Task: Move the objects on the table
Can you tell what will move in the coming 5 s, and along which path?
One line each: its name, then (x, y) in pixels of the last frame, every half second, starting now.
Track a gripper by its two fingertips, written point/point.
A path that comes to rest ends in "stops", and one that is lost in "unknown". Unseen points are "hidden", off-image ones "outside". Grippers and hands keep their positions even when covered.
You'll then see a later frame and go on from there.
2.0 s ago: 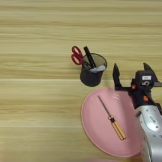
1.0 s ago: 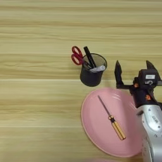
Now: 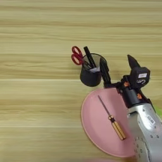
white marker with black cap: (95, 70) (95, 70) (95, 70) (95, 70) (95, 70) (96, 69) (98, 68) (100, 66) (103, 65) (106, 64) (112, 60)
red-handled scissors: (82, 60) (82, 60) (82, 60) (82, 60) (82, 60) (83, 61) (84, 61) (86, 59) (88, 58) stops
black mesh pen holder: (93, 70) (93, 70) (93, 70) (93, 70) (93, 70) (93, 70) (95, 69) (96, 67) (98, 66) stops
black marker: (91, 60) (91, 60) (91, 60) (91, 60) (91, 60) (92, 59) (94, 58) (95, 57) (96, 56) stops
black robot gripper: (101, 57)/(128, 55) (95, 59)/(121, 56) (91, 61)/(116, 57) (91, 63)/(113, 59) (94, 63)/(108, 60) (98, 62)/(106, 61) (100, 61)/(106, 60) (103, 59)/(108, 57) (106, 58)/(111, 56) (109, 57)/(115, 56) (114, 53)/(120, 52)

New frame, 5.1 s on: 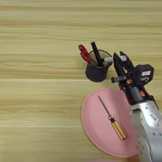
white marker with black cap: (113, 59) (120, 67) (127, 74) (132, 89) (130, 100) (128, 104) (128, 105) (122, 108) (119, 111) stops
pink plate: (115, 122) (115, 122) (115, 122) (115, 122) (115, 122) (115, 117) (116, 113) stops
yellow-handled screwdriver: (112, 119) (112, 119) (112, 119) (112, 119) (112, 119) (112, 114) (112, 109) stops
black robot gripper: (115, 52)/(120, 52) (123, 60)/(129, 59) (131, 67)/(137, 66) (136, 81)/(142, 80) (133, 92)/(139, 92) (130, 102)/(136, 101) (128, 108)/(134, 107) (125, 108)/(135, 107) (121, 108)/(138, 106) (115, 103)/(137, 100) (107, 95)/(131, 90)

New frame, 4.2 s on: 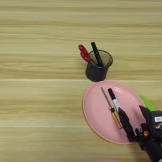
black robot gripper: (119, 107)/(140, 106) (112, 100)/(134, 96) (104, 92)/(129, 86) (98, 86)/(124, 77) (94, 84)/(119, 71) (87, 78)/(110, 62) (81, 71)/(101, 54) (76, 67)/(95, 50) (71, 63)/(89, 46) (74, 62)/(89, 48) (77, 59)/(86, 50)

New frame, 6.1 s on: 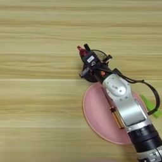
red-handled scissors: (87, 58) (86, 55) (83, 53) (79, 54) (76, 55) (72, 57) (65, 63) (60, 73) (59, 81) (57, 81) (52, 84)
black mesh pen holder: (95, 66) (95, 66) (95, 66) (93, 65) (92, 65) stops
black marker: (92, 57) (93, 56) (92, 56) (90, 57) (88, 57) (87, 57) stops
black robot gripper: (79, 52)/(83, 49) (78, 47)/(82, 45) (74, 46)/(78, 43) (70, 47)/(73, 43) (66, 47)/(69, 43) (61, 49)/(65, 44) (53, 57)/(57, 51) (49, 68)/(52, 62) (50, 77)/(52, 72) (49, 81)/(53, 74) (46, 92)/(54, 80)

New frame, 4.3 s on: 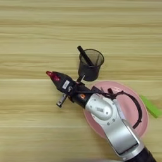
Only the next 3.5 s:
red-handled scissors: (59, 80) (54, 83) (49, 86) stops
black robot gripper: (50, 76)/(53, 72) (47, 88)/(54, 77) (45, 99)/(55, 83) (46, 94)/(59, 77) (49, 85)/(65, 67) (53, 75)/(72, 57) (65, 61)/(85, 48) (74, 50)/(96, 40)

